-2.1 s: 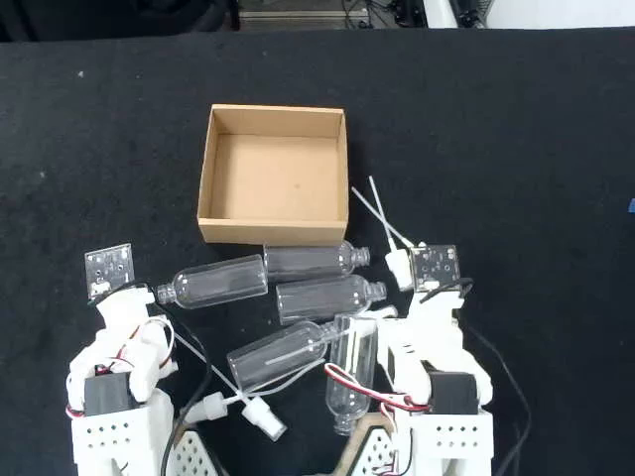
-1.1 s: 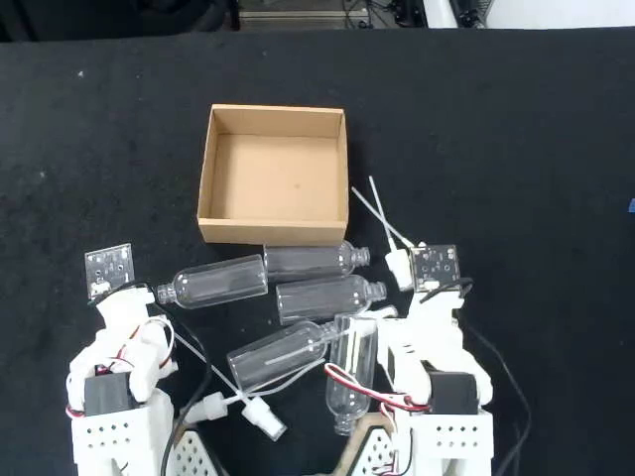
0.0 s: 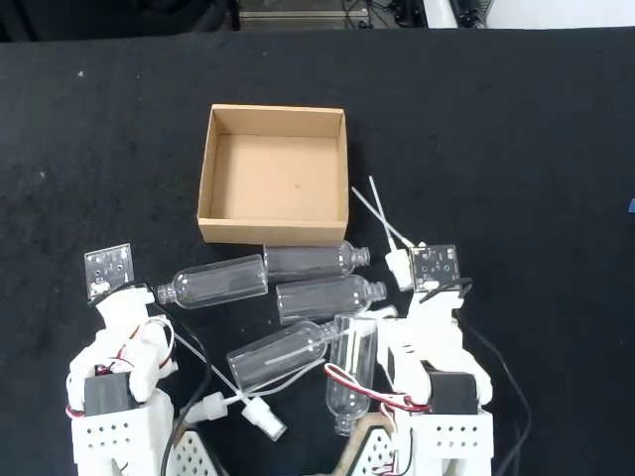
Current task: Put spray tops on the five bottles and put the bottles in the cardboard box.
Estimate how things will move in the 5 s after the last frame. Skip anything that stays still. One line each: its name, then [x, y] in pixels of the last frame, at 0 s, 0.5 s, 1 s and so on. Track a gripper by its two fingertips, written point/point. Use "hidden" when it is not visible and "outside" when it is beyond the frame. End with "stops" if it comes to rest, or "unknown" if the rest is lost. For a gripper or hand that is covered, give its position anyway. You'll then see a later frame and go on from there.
clear plastic bottle: [214, 283] [214, 283] [214, 283] [214, 283] [214, 283] [214, 283] [216, 285] [218, 289] [220, 293] [225, 284] [229, 277]
clear plastic bottle: [315, 261] [315, 261] [315, 261] [315, 261] [315, 261] [315, 261] [316, 260] [318, 260] [320, 259] [325, 259] [328, 260]
left gripper: [142, 325]/[152, 323] [142, 325]/[152, 323] [140, 313]/[151, 310] [112, 288]/[125, 287] [149, 248]/[186, 255] [189, 255]/[207, 288] [196, 261]/[205, 301] [195, 267]/[198, 310] [195, 274]/[190, 318] [201, 269]/[210, 311] [206, 266]/[226, 305]
right gripper: [420, 312]/[430, 312] [408, 249]/[422, 245] [425, 224]/[461, 209] [407, 260]/[432, 250] [399, 280]/[417, 273] stops

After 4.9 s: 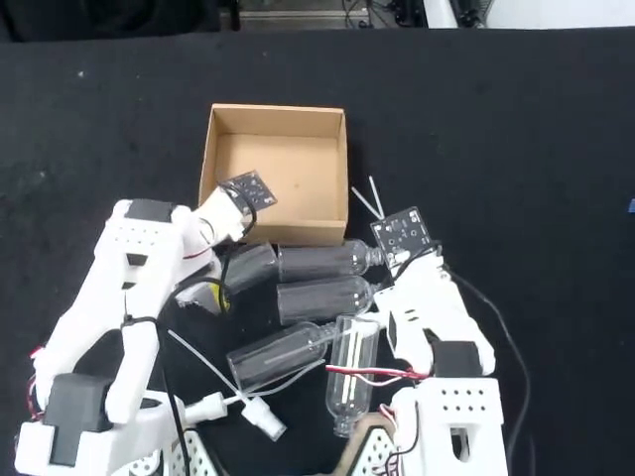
clear plastic bottle: [229, 277] [229, 277] [231, 275] [187, 281] [96, 292] [102, 328] [95, 323] stops
left gripper: [206, 266]/[226, 305] [206, 266]/[227, 303] [211, 267]/[229, 301] [165, 271]/[175, 317] [63, 292]/[92, 335] [54, 296]/[84, 346] [35, 302]/[96, 294] [0, 317]/[54, 301] outside outside [0, 382]/[31, 367]
right gripper: [398, 283]/[416, 276] [398, 283]/[416, 276] [398, 283]/[416, 276] [398, 283]/[416, 276] [398, 283]/[416, 276] [398, 283]/[416, 276] [398, 280]/[416, 273] [375, 227]/[407, 218] [351, 196]/[385, 186] [342, 194]/[367, 188] [334, 192]/[351, 188]

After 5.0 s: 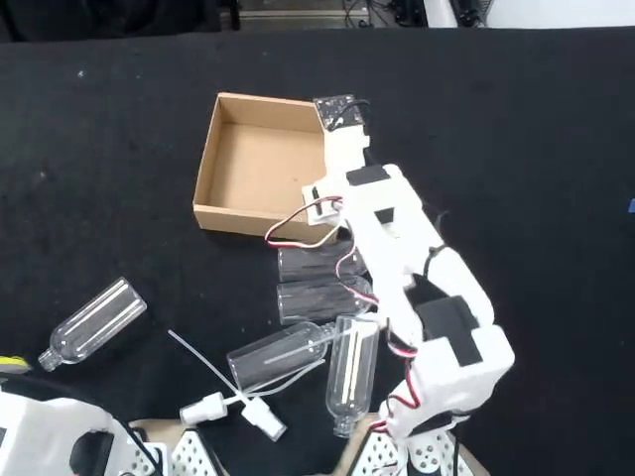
clear plastic bottle: [95, 323] [95, 323] [95, 323] [95, 323] [80, 315] [68, 308] [68, 308] [70, 309] [77, 310] [82, 310] [82, 310]
white spray top with tube: hidden [398, 277] [399, 290] [399, 290] hidden hidden hidden hidden hidden hidden hidden
cardboard box: [273, 168] [292, 182] [295, 188] stops
clear plastic bottle: [328, 260] [324, 266] [324, 273] stops
clear plastic bottle: [328, 298] [321, 301] [320, 310] stops
left gripper: [0, 382]/[31, 367] [20, 382]/[52, 360] [48, 382]/[74, 350] [74, 370]/[105, 332] [81, 352]/[107, 311] [64, 332]/[82, 281] [39, 322]/[57, 260] [38, 319]/[60, 257] [51, 317]/[85, 256] [61, 321]/[99, 257] [65, 331]/[97, 266]
right gripper: [334, 192]/[351, 188] [357, 196]/[366, 194] [364, 203]/[373, 202] [363, 203]/[389, 199] [368, 215]/[399, 210] [372, 225]/[402, 219] stops

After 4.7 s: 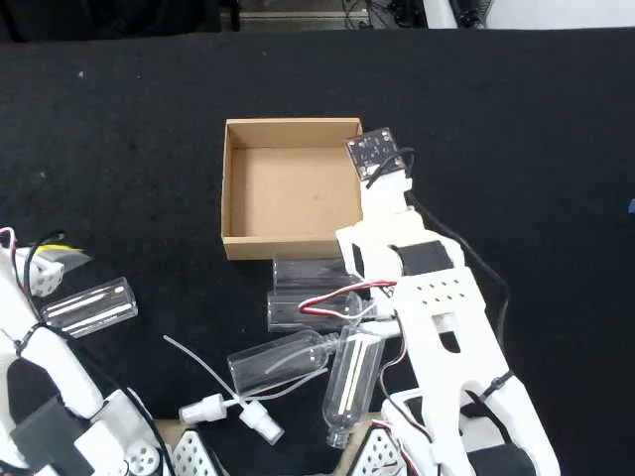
clear plastic bottle: [82, 310] [82, 310] [80, 324] [58, 346] hidden hidden [15, 332] [21, 303] [53, 269] [97, 249] [99, 249]
left gripper: [60, 329]/[92, 259] [69, 333]/[99, 270] [63, 339]/[94, 291] [35, 346]/[71, 318] [2, 346]/[42, 325] [4, 344]/[42, 323] [9, 351]/[51, 333] [7, 314]/[52, 293] [34, 268]/[77, 243] [76, 241]/[115, 215] [75, 241]/[114, 215]
right gripper: [372, 229]/[402, 223] [372, 229]/[402, 223] [372, 229]/[402, 223] [372, 229]/[402, 223] [372, 230]/[402, 224] [372, 232]/[402, 226] [372, 232]/[402, 226] [372, 232]/[402, 226] [392, 229]/[424, 224] [427, 245]/[458, 234] [428, 283]/[454, 264]

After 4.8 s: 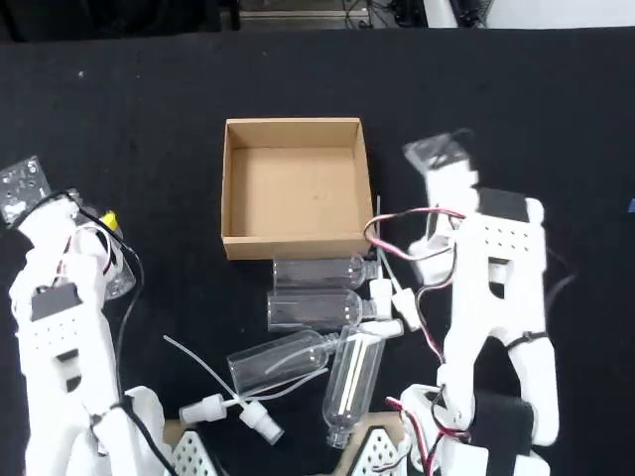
white spray top with tube: [399, 290] [399, 290] [399, 290] [399, 290] [410, 282] hidden hidden [517, 271] hidden hidden hidden
right gripper: [435, 275]/[460, 256] [419, 296]/[444, 277] [404, 317]/[429, 297] [401, 314]/[420, 302] [414, 307]/[431, 296] [461, 296]/[479, 294] [502, 291]/[509, 290] [517, 297]/[503, 284] [517, 298]/[517, 283] [524, 299]/[523, 284] [528, 304]/[516, 289]

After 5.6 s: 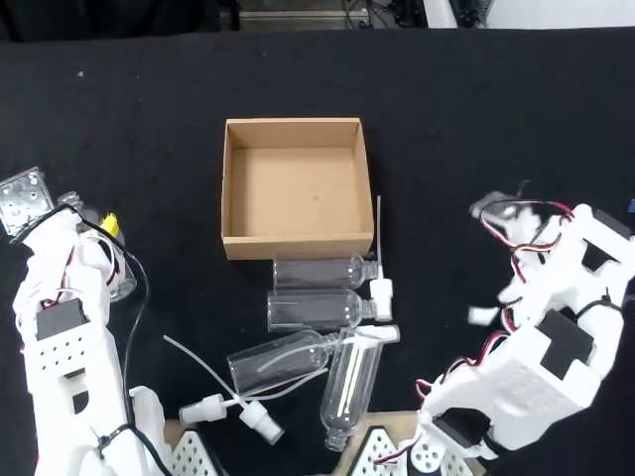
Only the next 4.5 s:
clear plastic bottle: [99, 249] [99, 249] [99, 249] [99, 249] [107, 248] [126, 246] [146, 244] [149, 237] [140, 227] [135, 216]
white spray top with tube: [501, 312] [500, 312] [504, 307] [509, 296] hidden hidden [420, 181] [371, 136] [324, 95] [319, 67]
left gripper: [75, 243]/[114, 216] [75, 243]/[114, 216] [75, 243]/[114, 216] [75, 243]/[114, 216] [83, 241]/[123, 216] [103, 236]/[145, 215] [123, 230]/[167, 214] [124, 220]/[171, 206] [114, 209]/[164, 198] [107, 199]/[159, 187]
right gripper: [508, 320]/[504, 300] [495, 320]/[504, 299] [501, 315]/[511, 298] [502, 305]/[515, 290] [488, 291]/[503, 277] [455, 248]/[475, 236] [422, 206]/[447, 195] [348, 143]/[386, 129] [299, 100]/[342, 83] [292, 71]/[337, 52]

